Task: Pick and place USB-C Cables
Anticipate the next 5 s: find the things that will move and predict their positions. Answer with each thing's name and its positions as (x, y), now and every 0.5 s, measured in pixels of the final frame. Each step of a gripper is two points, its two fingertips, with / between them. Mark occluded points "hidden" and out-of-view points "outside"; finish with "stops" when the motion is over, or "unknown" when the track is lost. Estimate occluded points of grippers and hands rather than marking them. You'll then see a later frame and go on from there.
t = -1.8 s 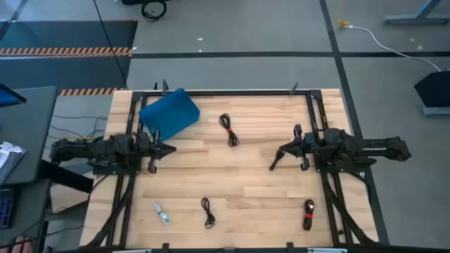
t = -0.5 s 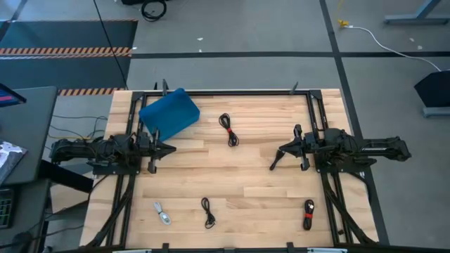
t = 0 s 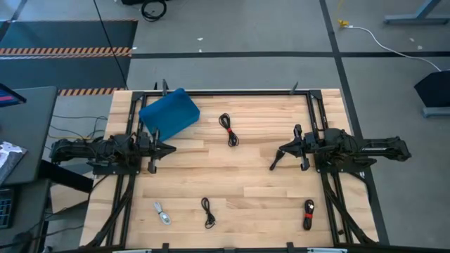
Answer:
robot's left gripper: (176, 149)/(176, 150) (176, 149)/(176, 150) (176, 148)/(176, 150) (176, 148)/(176, 149) (175, 146)/(174, 147) (173, 144)/(173, 145) (179, 139)/(179, 144) (199, 162)/(197, 171) (213, 177)/(209, 184) (208, 201)/(199, 208) (212, 208)/(203, 213)
robot's right gripper: (279, 149)/(279, 148) (279, 148)/(279, 148) (279, 148)/(279, 148) (279, 148)/(279, 148) (279, 145)/(279, 144) (281, 142)/(280, 141) (284, 139)/(284, 138) (280, 141)/(280, 140) (280, 152)/(280, 151) stops

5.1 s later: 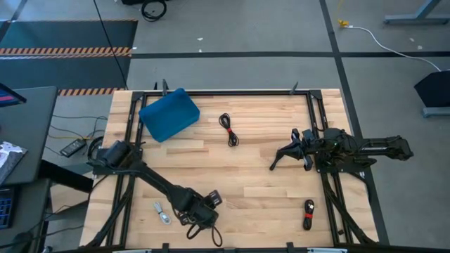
robot's left gripper: (211, 208)/(203, 213) (208, 206)/(206, 209) (208, 192)/(208, 193) (209, 158)/(209, 159) (198, 128)/(198, 129) (173, 116)/(174, 117) (165, 122)/(165, 123) (158, 130)/(159, 130) (163, 130)/(164, 130) (162, 124)/(166, 129) (202, 116)/(202, 124)

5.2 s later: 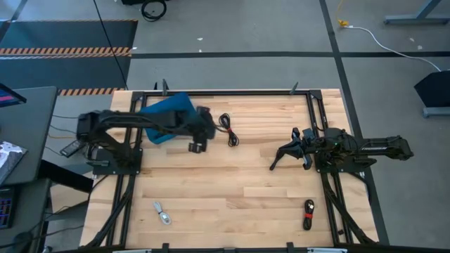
black cable with red strap: (229, 130) (229, 130) (229, 130) (228, 130) (227, 129) (225, 125) (214, 118) (192, 109) (184, 108) (173, 116) (172, 118)
robot's left gripper: (211, 126)/(209, 134) (227, 130)/(224, 137) (234, 133)/(231, 139) (238, 135)/(235, 141) (239, 136)/(235, 143) (237, 135)/(237, 135) (225, 123)/(225, 123) (205, 103)/(205, 103) (196, 100)/(196, 100) (181, 109)/(182, 110) (180, 106)/(180, 107)

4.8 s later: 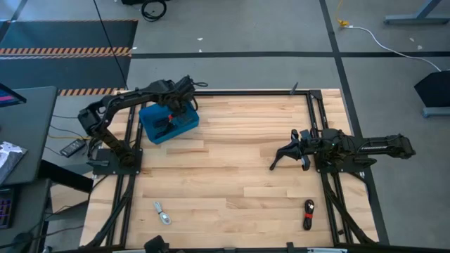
white coiled cable: (162, 214) (162, 214) (162, 214) hidden hidden hidden hidden hidden hidden (171, 111) (170, 110)
robot's left gripper: (180, 109)/(181, 109) (179, 104)/(182, 108) (188, 126)/(189, 133) (177, 184)/(173, 192) (166, 208)/(159, 217) (164, 209)/(157, 216) (164, 208)/(162, 210) (183, 186)/(182, 188) (184, 137)/(185, 139) (174, 113)/(175, 115) (168, 111)/(169, 112)

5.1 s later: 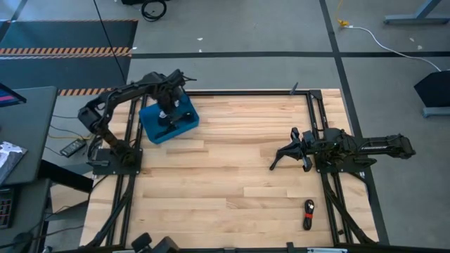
small black bundled cable: (278, 159) (278, 159) (278, 159) (278, 159) hidden hidden hidden (217, 141) (207, 133) (204, 139) (202, 144)
robot's left gripper: (169, 111)/(170, 112) (170, 108)/(176, 116) (197, 117)/(200, 126) (222, 145)/(221, 154) (209, 157)/(208, 166) (202, 166)/(202, 175) (200, 171)/(200, 180) (200, 175)/(200, 184) (199, 167)/(200, 177) (188, 136)/(193, 145) (198, 139)/(201, 149)
robot's right gripper: (279, 152)/(279, 151) (279, 150)/(278, 148) (275, 148)/(274, 146) (268, 157)/(267, 154) (275, 169)/(271, 163) (278, 165)/(273, 157) (274, 159)/(274, 158) (229, 146)/(228, 144) (201, 128)/(201, 127) (203, 141)/(202, 139) (201, 146)/(200, 144)

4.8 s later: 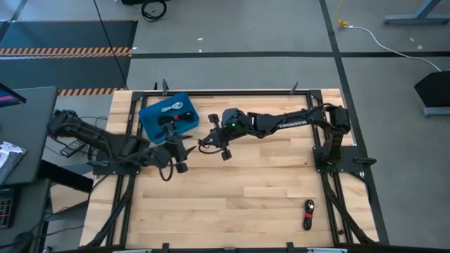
small black bundled cable: (203, 143) (201, 145) hidden hidden hidden (168, 126) (169, 127) hidden hidden hidden hidden
robot's left gripper: (193, 137)/(196, 146) (202, 139)/(204, 149) (203, 140)/(203, 142) (182, 123)/(182, 124) (158, 115)/(159, 117) (160, 113)/(162, 115) (162, 108)/(168, 117) (201, 119)/(204, 128) (214, 144)/(213, 154) (221, 133)/(221, 144) (220, 137)/(220, 148)
robot's right gripper: (202, 145)/(201, 143) (200, 147)/(200, 145) (201, 146)/(199, 143) (205, 145)/(203, 136) (210, 153)/(208, 143) (220, 168)/(217, 159) (236, 174)/(233, 164) (277, 186)/(278, 176) (291, 205)/(297, 196) (302, 221)/(311, 214) (302, 226)/(312, 221)

